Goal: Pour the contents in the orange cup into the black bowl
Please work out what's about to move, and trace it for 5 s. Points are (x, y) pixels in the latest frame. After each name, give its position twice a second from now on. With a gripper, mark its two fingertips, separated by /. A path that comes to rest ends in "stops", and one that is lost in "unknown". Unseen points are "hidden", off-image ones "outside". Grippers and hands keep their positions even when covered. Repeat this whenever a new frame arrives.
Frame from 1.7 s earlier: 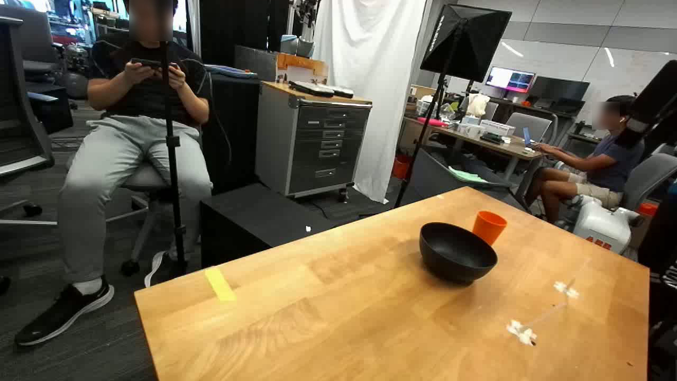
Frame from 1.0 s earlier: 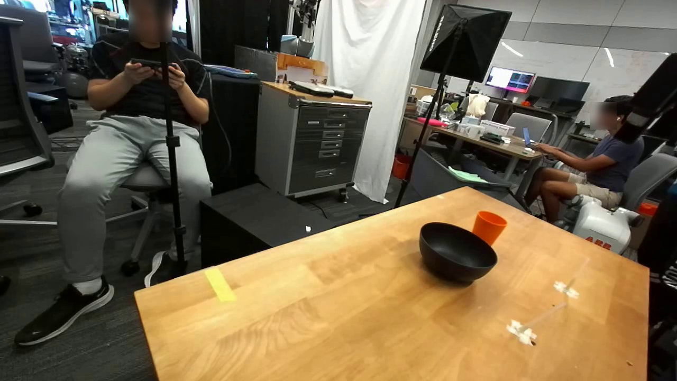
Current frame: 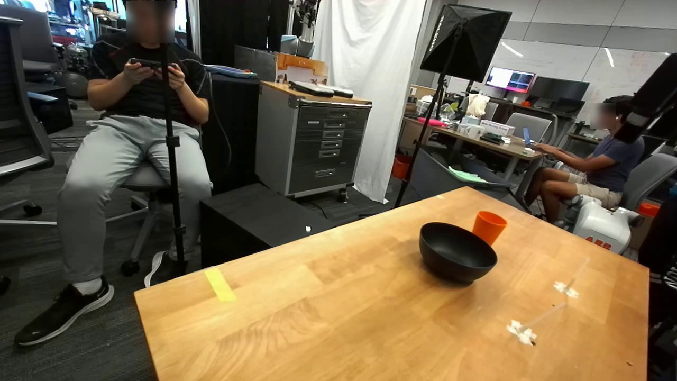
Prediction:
gripper: (654, 134)/(622, 140) (654, 134)/(622, 140) (654, 134)/(622, 140) (654, 134)/(622, 140) (654, 134)/(622, 140) (657, 136)/(624, 140) (664, 109)/(627, 104) (639, 98)/(601, 86) (598, 114)/(561, 102) (571, 130)/(535, 120) (553, 145)/(518, 137)

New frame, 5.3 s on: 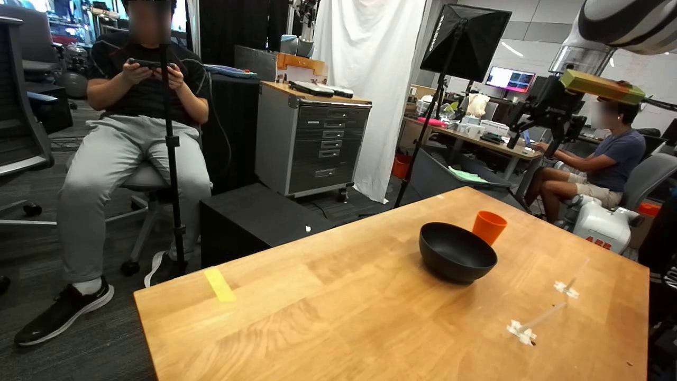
gripper: (547, 157)/(512, 149) (540, 173)/(505, 167) (539, 183)/(505, 176) (545, 182)/(510, 174) (543, 187)/(508, 180) (539, 211)/(504, 205) (536, 220)/(501, 214) (523, 223)/(489, 218) (512, 229)/(486, 225) (501, 229)/(495, 228) (496, 226)/(495, 225)

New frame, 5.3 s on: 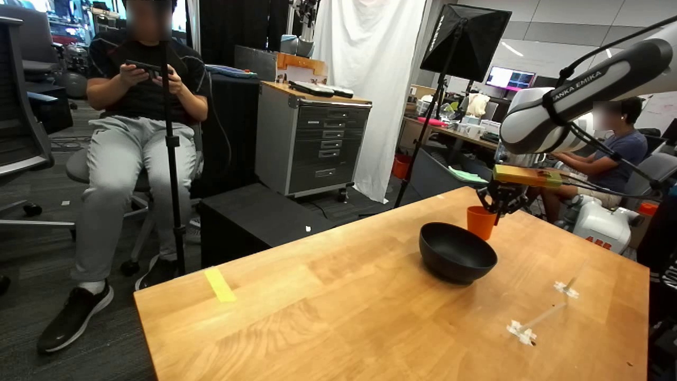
orange cup: (480, 223) (483, 221) (487, 218) (493, 211) (492, 201) (480, 204) (480, 218) (482, 216) (483, 214) hidden hidden
gripper: (495, 224)/(493, 224) (496, 223)/(494, 222) (501, 220)/(499, 219) (509, 215)/(507, 214) (507, 205)/(505, 204) (495, 207)/(493, 207) (497, 221)/(495, 221) (500, 215)/(498, 215) (504, 219)/(502, 218) (513, 217)/(511, 216) (519, 212)/(516, 211)

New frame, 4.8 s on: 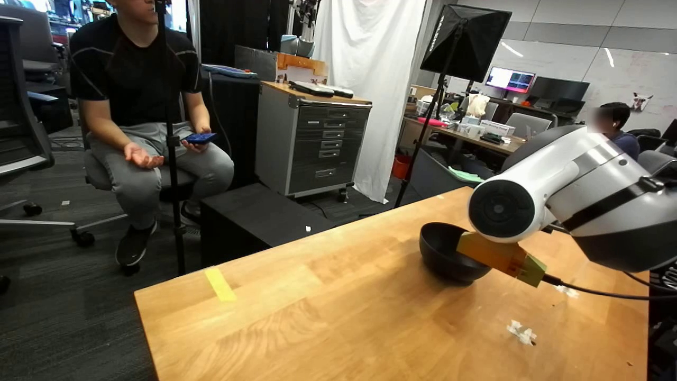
gripper: (517, 214)/(515, 213) (519, 209)/(517, 208) (514, 213)/(512, 212) (509, 216)/(507, 215) (507, 218)/(505, 217) (511, 218)/(508, 217) (516, 214)/(514, 213) (521, 210)/(519, 209) (522, 207)/(519, 206) (523, 205)/(520, 204) (527, 200)/(525, 199)

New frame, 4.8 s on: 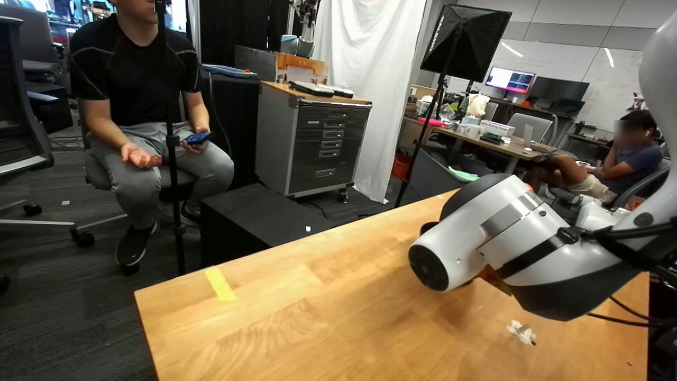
orange cup: (513, 195) (516, 192) (516, 188) (516, 185) (516, 185) (518, 184) (521, 182) (524, 180) (530, 176) stops
gripper: (526, 202)/(523, 201) (528, 199)/(526, 198) (528, 198)/(525, 197) (531, 193)/(528, 192) (531, 193)/(528, 192) (531, 193)/(528, 192) (534, 191)/(531, 190) (539, 189)/(536, 188) (543, 186)/(540, 185) (552, 182)/(549, 181) (550, 183)/(548, 182)

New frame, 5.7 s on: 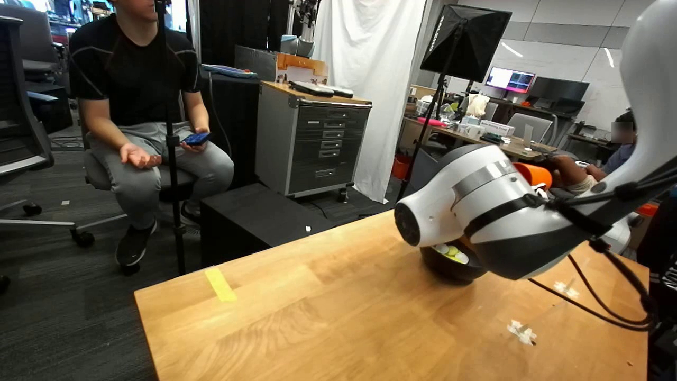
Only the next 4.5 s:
orange cup: (529, 178) (538, 168) (546, 159) (554, 152) (539, 191) (523, 221) (522, 221) (522, 212) (516, 208) (501, 208)
gripper: (539, 186)/(537, 185) (554, 174)/(552, 173) (564, 161)/(561, 159) (571, 156)/(569, 155) (555, 198)/(553, 198) (530, 233)/(528, 233) (540, 217)/(538, 217) (536, 210)/(535, 210) (529, 208)/(528, 208) (516, 209)/(514, 209)

